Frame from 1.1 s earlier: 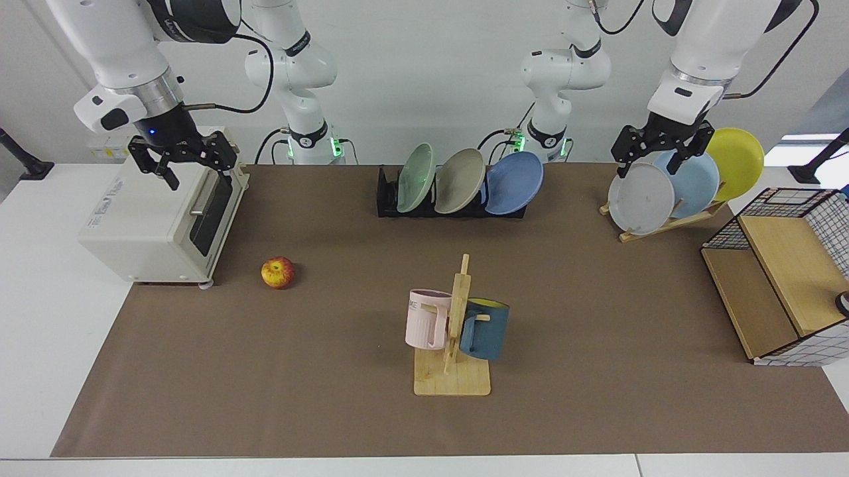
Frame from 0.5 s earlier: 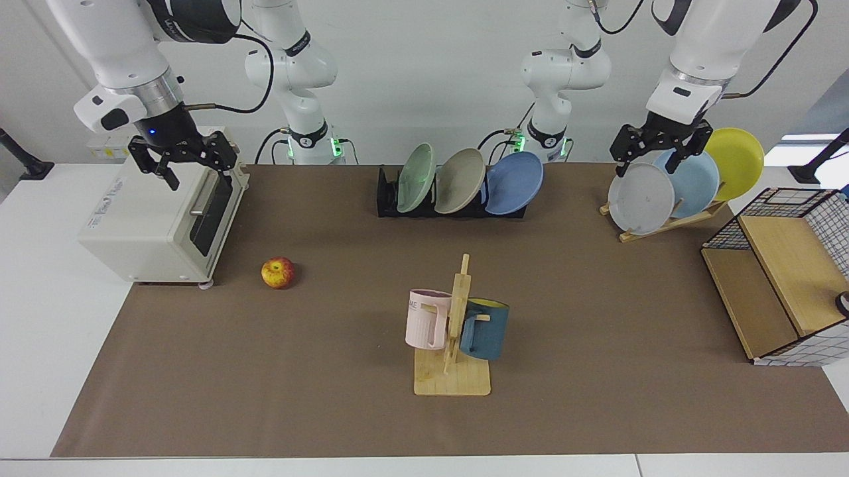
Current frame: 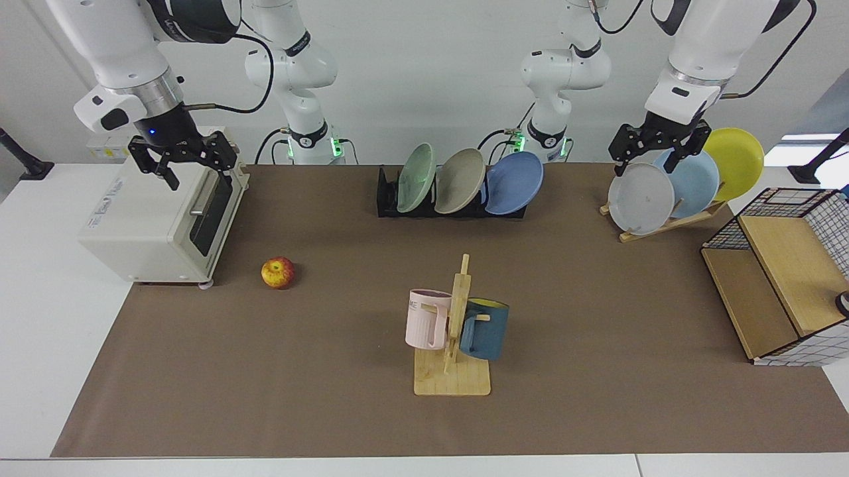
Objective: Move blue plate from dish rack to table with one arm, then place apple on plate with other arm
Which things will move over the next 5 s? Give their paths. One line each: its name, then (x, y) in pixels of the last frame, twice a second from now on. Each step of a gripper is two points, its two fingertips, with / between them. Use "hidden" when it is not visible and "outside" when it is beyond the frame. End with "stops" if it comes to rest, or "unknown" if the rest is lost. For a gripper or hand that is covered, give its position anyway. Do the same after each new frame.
blue plate: (513, 183) (513, 183) (513, 183) (513, 183) (513, 183) (513, 183) (518, 180) (534, 187) (502, 211) (447, 239) (439, 251)
left gripper: (175, 188)/(227, 180) (175, 188)/(227, 180) (175, 188)/(227, 180) (175, 188)/(227, 180) (175, 188)/(227, 180) (175, 188)/(227, 180) (173, 190)/(224, 183) (197, 216)/(247, 215) (227, 249)/(272, 250) (249, 272)/(290, 273) (258, 276)/(295, 277)
right gripper: (618, 175)/(667, 174) (601, 173)/(650, 171) (563, 171)/(609, 167) (531, 174)/(573, 164) (522, 181)/(558, 170) (532, 180)/(549, 174) (541, 167)/(549, 163) (561, 165)/(568, 162) (535, 194)/(541, 191) (482, 231)/(487, 227) (473, 244)/(479, 240)

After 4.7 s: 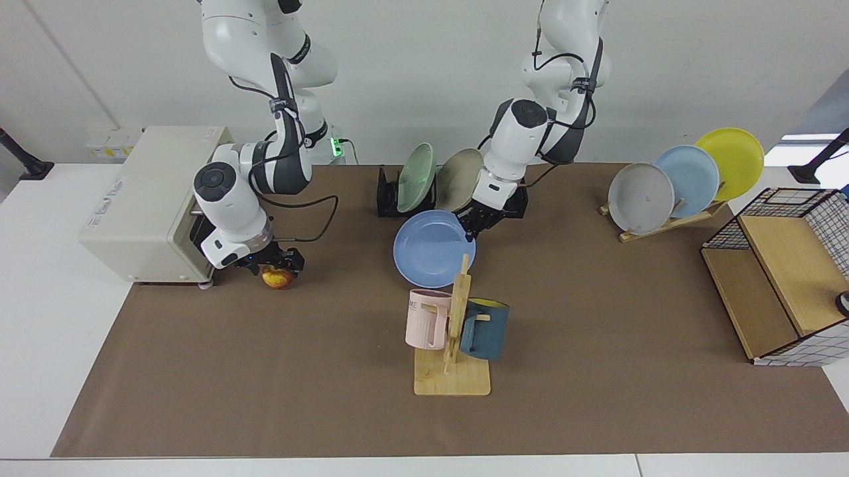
red and yellow apple: (277, 273) (277, 273) (267, 269) (257, 264) (286, 261) (364, 264) (426, 262) (445, 253) (445, 247) stops
left gripper: (255, 274)/(296, 276) (259, 277)/(295, 278) (251, 273)/(286, 275) (240, 268)/(277, 270) (270, 265)/(305, 267) (349, 267)/(382, 268) (411, 264)/(443, 265) (431, 256)/(462, 256) (416, 242)/(452, 241) (367, 236)/(412, 233) (254, 237)/(305, 233)
right gripper: (468, 240)/(474, 236) (476, 246)/(481, 242) (476, 247)/(497, 244) (510, 233)/(549, 229) (585, 203)/(632, 197) (609, 190)/(657, 186) stops

